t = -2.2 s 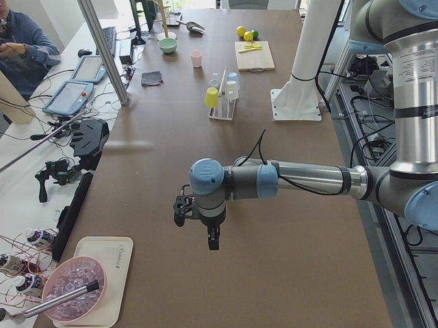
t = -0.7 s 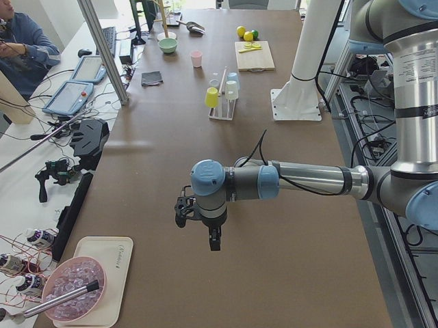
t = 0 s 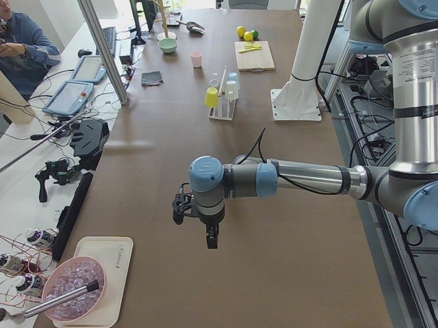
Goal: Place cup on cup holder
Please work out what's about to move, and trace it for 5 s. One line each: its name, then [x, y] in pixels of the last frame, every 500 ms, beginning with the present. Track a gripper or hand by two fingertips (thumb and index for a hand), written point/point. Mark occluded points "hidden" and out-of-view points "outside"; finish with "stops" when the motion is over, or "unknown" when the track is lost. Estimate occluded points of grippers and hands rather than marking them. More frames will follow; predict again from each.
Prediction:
robot's left gripper: [214, 244]/[215, 219] [212, 243]/[214, 217] [206, 239]/[208, 214] [200, 233]/[204, 209] [193, 214]/[198, 192] [191, 188]/[197, 171] [191, 179]/[198, 164] [195, 173]/[203, 159] [208, 172]/[217, 158] [213, 176]/[224, 164] [212, 180]/[225, 168]
robot's right gripper: [219, 9]/[221, 3] [219, 9]/[221, 3] [219, 9]/[221, 3] [217, 8]/[219, 3] [212, 9]/[214, 4] [206, 15]/[205, 10] [199, 22]/[197, 17] [194, 32]/[191, 25] [185, 39]/[183, 33] [179, 48]/[177, 41] [179, 56]/[178, 49]

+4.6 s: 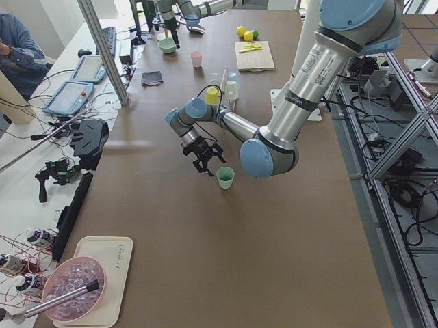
robot's left gripper: [213, 176]/[225, 164] [212, 180]/[225, 169] [215, 182]/[228, 171] [216, 185]/[229, 173] [216, 183]/[229, 172] [218, 184]/[232, 173] [220, 186]/[234, 175] [220, 186]/[234, 176] [221, 187]/[234, 176] stops
robot's right gripper: [178, 49]/[176, 42] [180, 56]/[178, 49] [187, 59]/[185, 52] [189, 62]/[187, 55] [192, 64]/[190, 57] [192, 65]/[190, 58] [193, 66]/[192, 59] [196, 67]/[194, 59] stops

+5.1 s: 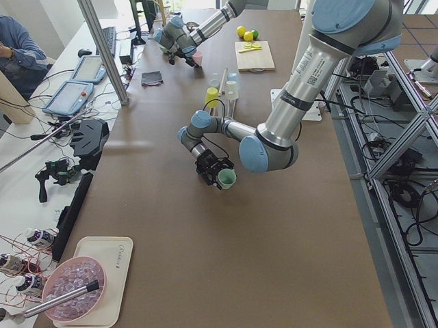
green cup: [227, 178] [227, 178] [227, 180] [226, 181] [217, 176] [210, 163] [207, 146] [209, 119] [212, 93] [223, 88] [233, 83]
pink cup: [197, 59] [198, 59] [192, 54] [185, 48] [180, 44] [176, 42] [175, 42] [175, 48] [176, 55] [181, 53] [186, 52]
robot's left gripper: [222, 189]/[236, 178] [222, 189]/[236, 178] [224, 189]/[236, 180] [226, 190]/[236, 181] [220, 188]/[230, 179] [201, 174]/[212, 167] [200, 153]/[210, 147] [199, 126]/[208, 118] [207, 103]/[218, 96] [222, 90]/[232, 85] [229, 89]/[237, 84]
robot's right gripper: [198, 68]/[197, 60] [199, 67]/[198, 62] [195, 64]/[194, 58] [186, 57]/[185, 52] [180, 54]/[178, 49] [178, 50]/[175, 46] [172, 49]/[168, 45] [170, 49]/[165, 46] [174, 61]/[168, 57] [178, 57]/[171, 55] [184, 54]/[177, 53]

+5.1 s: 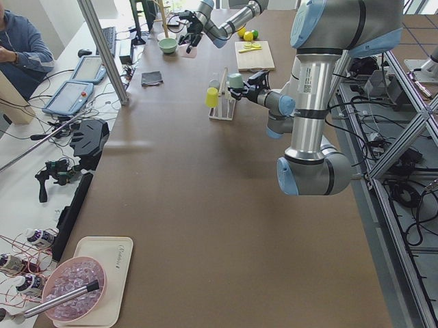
green cup: [235, 82] [234, 81] [234, 80] [232, 81] [231, 83] [229, 85] [229, 93] [229, 100] stops
pink cup: [188, 51] [194, 55] [201, 59] [204, 61] [205, 63] [206, 65] [208, 67] [210, 69] [211, 70] stops
robot's left gripper: [228, 88]/[237, 83] [228, 86]/[237, 81] [227, 86]/[235, 80] [223, 88]/[231, 83] [222, 89]/[230, 84] [223, 90]/[230, 85] [222, 92]/[233, 85] [222, 89]/[234, 80] [221, 81]/[234, 73] [205, 82]/[218, 77] [190, 91]/[203, 84]
robot's right gripper: [186, 54]/[178, 54] [195, 60]/[187, 60] [202, 61]/[193, 62] [207, 66]/[199, 68] [208, 67]/[199, 69] [206, 66]/[197, 67] [207, 70]/[198, 71] [210, 71]/[201, 72] [212, 72]/[202, 74] stops

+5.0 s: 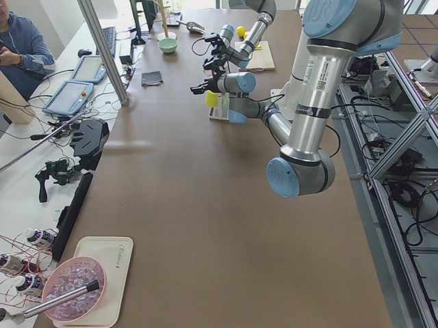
hand on the right: [4, 48]/[0, 55] [4, 48]/[0, 55] [4, 48]/[0, 55] [5, 48]/[0, 55] [5, 48]/[0, 55] [4, 46]/[0, 52] [3, 45]/[0, 50] stops
robot's left gripper: [191, 90]/[204, 83] [178, 117]/[189, 106] [174, 166]/[181, 149] [178, 204]/[178, 182] [184, 225]/[184, 201] [196, 237]/[196, 212] [204, 240]/[203, 215] [210, 245]/[208, 220] stops
robot's right gripper: [213, 72]/[204, 73] [214, 71]/[205, 72] [215, 70]/[205, 72] [215, 70]/[205, 72] [217, 68]/[204, 70] [213, 64]/[200, 65] [192, 54]/[182, 52] [181, 54]/[175, 50] [183, 54]/[181, 47] [193, 44]/[192, 37] [202, 28]/[201, 22]

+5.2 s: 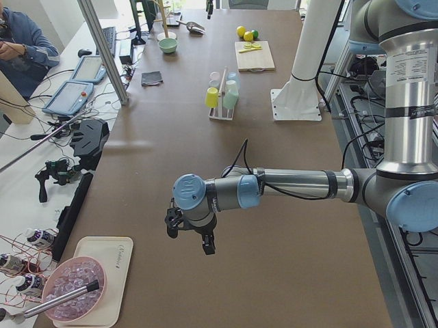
robot's right gripper: [208, 20]/[207, 13] [221, 3]/outside [225, 4]/outside [225, 6]/[224, 1] stops

